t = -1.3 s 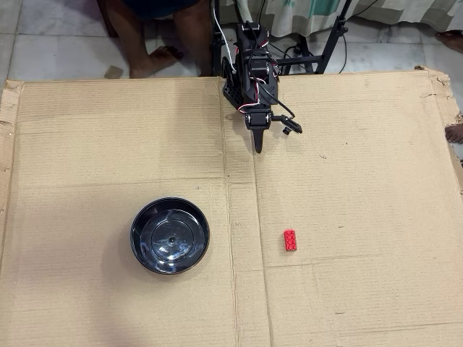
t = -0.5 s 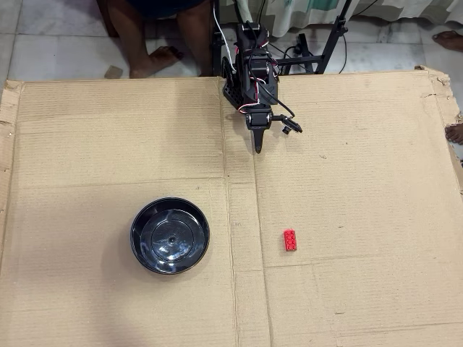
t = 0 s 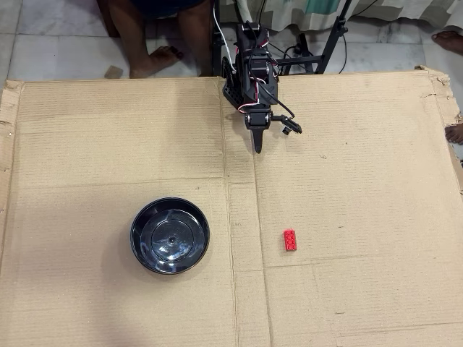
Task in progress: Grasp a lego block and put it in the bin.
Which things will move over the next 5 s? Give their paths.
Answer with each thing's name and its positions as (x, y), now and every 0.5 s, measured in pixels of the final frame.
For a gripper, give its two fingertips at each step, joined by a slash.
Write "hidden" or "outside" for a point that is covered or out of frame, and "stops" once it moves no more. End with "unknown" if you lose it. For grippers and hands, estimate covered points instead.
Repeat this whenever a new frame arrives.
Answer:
gripper: (258, 153)/(258, 153) (264, 150)/(264, 150) (268, 146)/(268, 146) (281, 162)/(281, 162) (295, 179)/(295, 179) (297, 197)/(297, 197) (301, 212)/(291, 212) (301, 229)/(276, 230) (302, 242)/(278, 244) (308, 243)/(285, 246) (306, 249)/(294, 250)

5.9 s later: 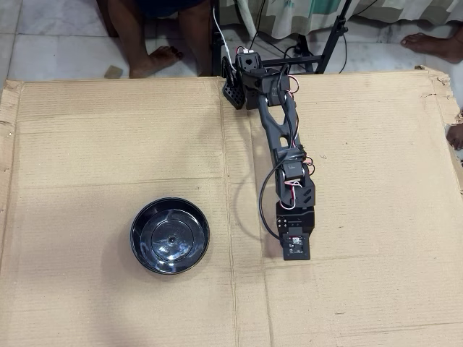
red lego block: (293, 241) (260, 243) (226, 242) (191, 231) (174, 225) (175, 228) (177, 232) (181, 237) (187, 243) (191, 247) (191, 247)
gripper: (300, 253)/(292, 253) (278, 256)/(269, 256) (228, 254)/(219, 252) (192, 243)/(184, 240) (172, 235)/(164, 231) (171, 233)/(163, 229) (170, 233)/(161, 228) (171, 233)/(155, 225) (188, 230)/(172, 223) (226, 211)/(208, 207) (250, 183)/(232, 182)

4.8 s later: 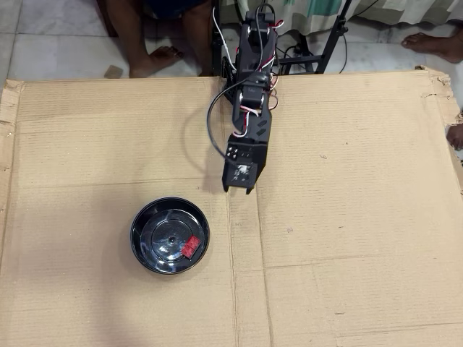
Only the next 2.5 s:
gripper: (246, 195)/(227, 193) (258, 166)/(241, 167) (258, 158)/(244, 159) (257, 160)/(251, 161) (255, 158)/(252, 162) (254, 157)/(254, 161)

